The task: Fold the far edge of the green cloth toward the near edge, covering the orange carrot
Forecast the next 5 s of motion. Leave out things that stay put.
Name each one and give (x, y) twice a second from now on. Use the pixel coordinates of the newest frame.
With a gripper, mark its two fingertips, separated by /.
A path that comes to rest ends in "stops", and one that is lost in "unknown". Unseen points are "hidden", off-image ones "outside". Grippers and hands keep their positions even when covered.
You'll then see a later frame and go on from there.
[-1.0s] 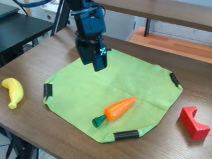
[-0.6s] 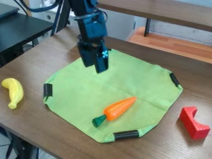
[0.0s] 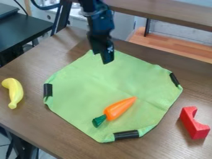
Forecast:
green cloth with black taped corners: (111, 93) (111, 93) (111, 93) (111, 93) (111, 93) (111, 93) (111, 93) (112, 93) (113, 97) (115, 101) (117, 105)
black robot gripper: (109, 62)/(98, 53) (110, 55)/(105, 47) (109, 51)/(105, 44) (109, 51)/(104, 43) (109, 52)/(104, 44) (107, 55)/(103, 48) (106, 55)/(104, 51) (107, 59)/(105, 56) (118, 74)/(114, 71) (129, 89)/(124, 86) (140, 104)/(133, 100)

